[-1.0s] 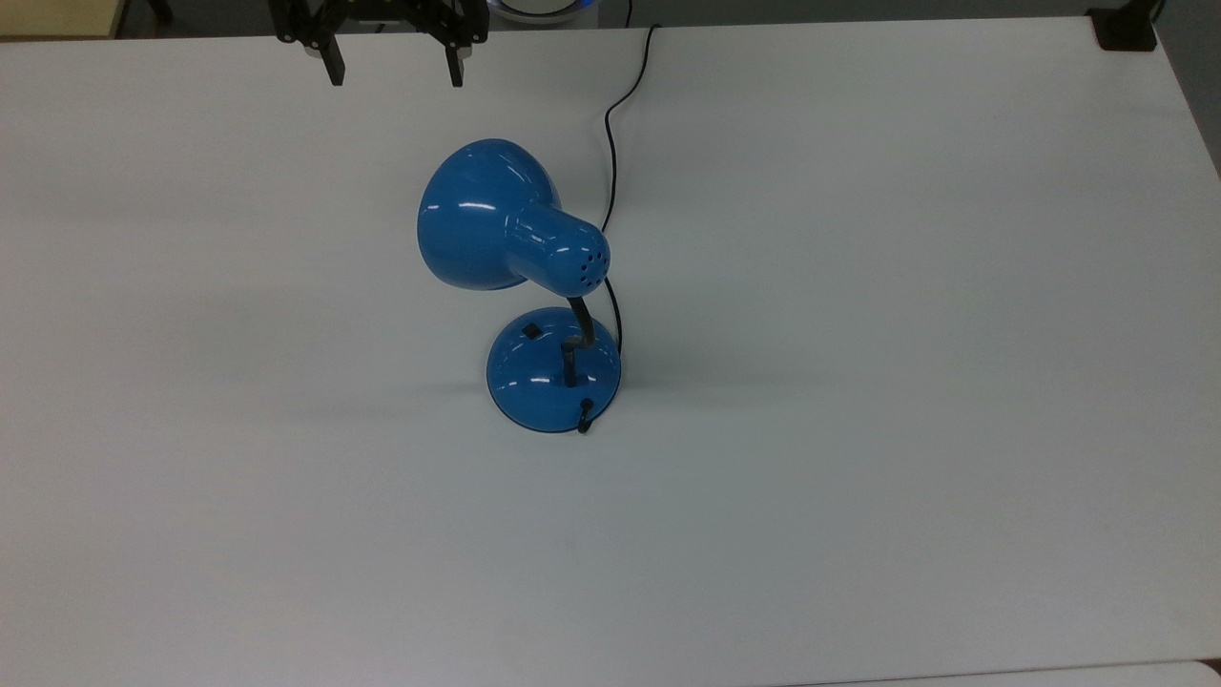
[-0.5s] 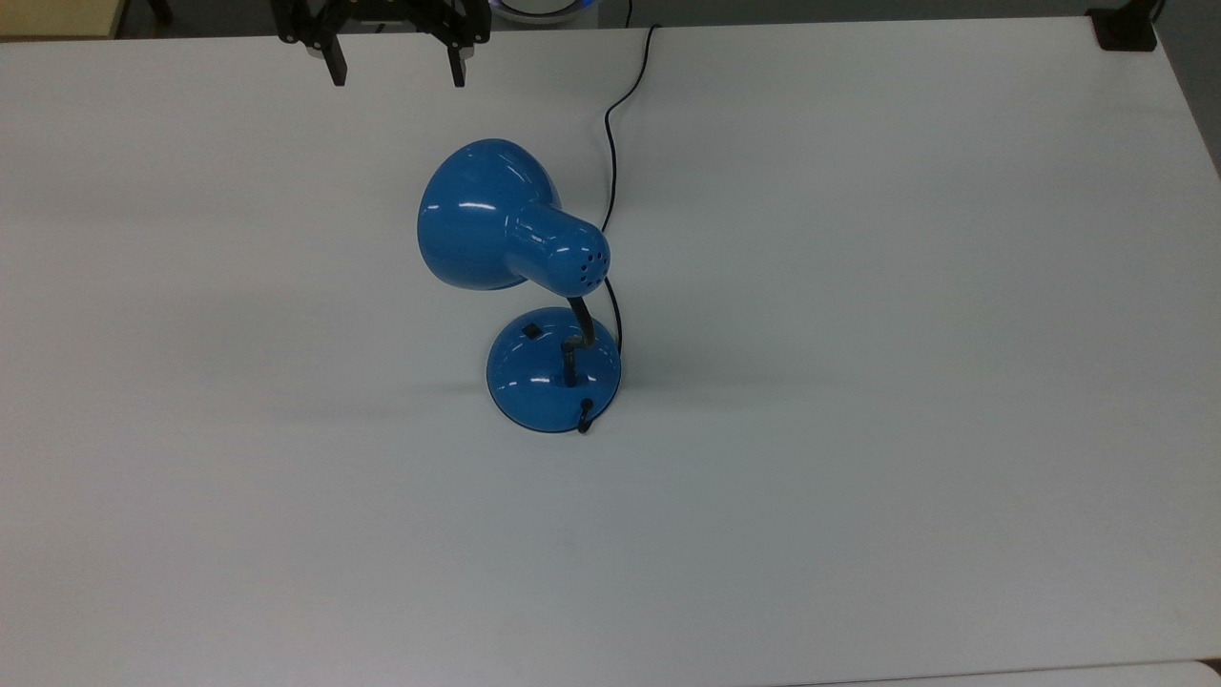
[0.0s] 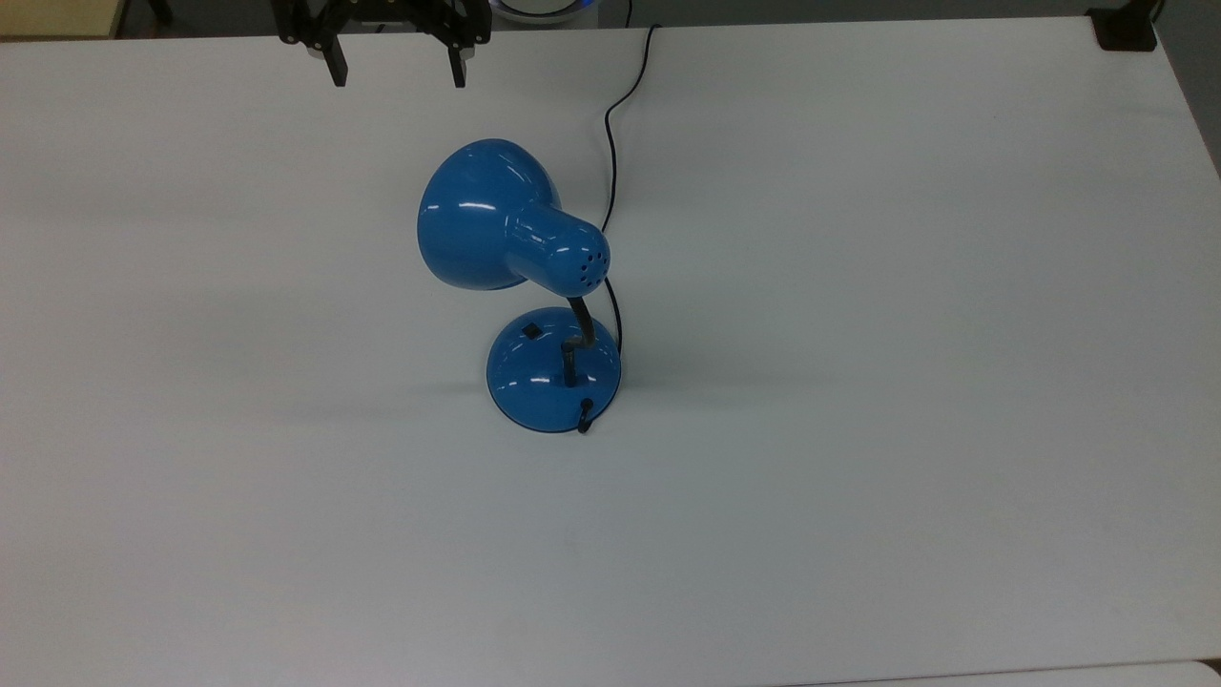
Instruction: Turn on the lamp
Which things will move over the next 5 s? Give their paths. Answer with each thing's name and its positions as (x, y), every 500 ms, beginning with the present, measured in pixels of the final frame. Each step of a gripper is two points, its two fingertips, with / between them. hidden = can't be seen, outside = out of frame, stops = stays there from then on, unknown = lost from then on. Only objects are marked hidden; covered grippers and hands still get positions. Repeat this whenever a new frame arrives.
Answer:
gripper: (354, 88)/(458, 89) (354, 89)/(458, 89) (354, 89)/(458, 89) (367, 102)/(468, 82) (432, 208)/(475, 199) (512, 300)/(513, 300) (531, 341)/(531, 341) (542, 348)/(543, 348) (548, 356)/(549, 356) (549, 314)/(549, 314) (526, 218)/(527, 218)

